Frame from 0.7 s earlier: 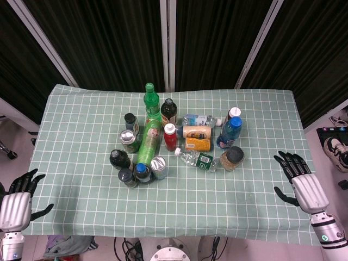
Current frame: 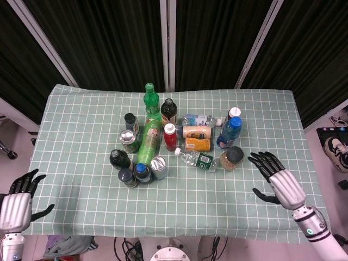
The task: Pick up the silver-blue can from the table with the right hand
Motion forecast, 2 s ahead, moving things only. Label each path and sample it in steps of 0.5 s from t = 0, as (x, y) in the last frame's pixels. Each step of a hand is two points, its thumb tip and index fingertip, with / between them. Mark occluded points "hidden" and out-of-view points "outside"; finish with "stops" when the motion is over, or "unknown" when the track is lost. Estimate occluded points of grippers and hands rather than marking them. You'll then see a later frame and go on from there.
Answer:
silver-blue can: (159, 167) (159, 167) (159, 167) (158, 164) (166, 165)
left hand: (54, 205)/(46, 176) (48, 210)/(39, 181) (44, 213)/(34, 184) (41, 215)/(30, 186) (45, 212)/(35, 183)
right hand: (253, 189)/(248, 158) (188, 186)/(170, 152) (167, 179)/(152, 146) (160, 170)/(152, 151) (171, 174)/(160, 155)

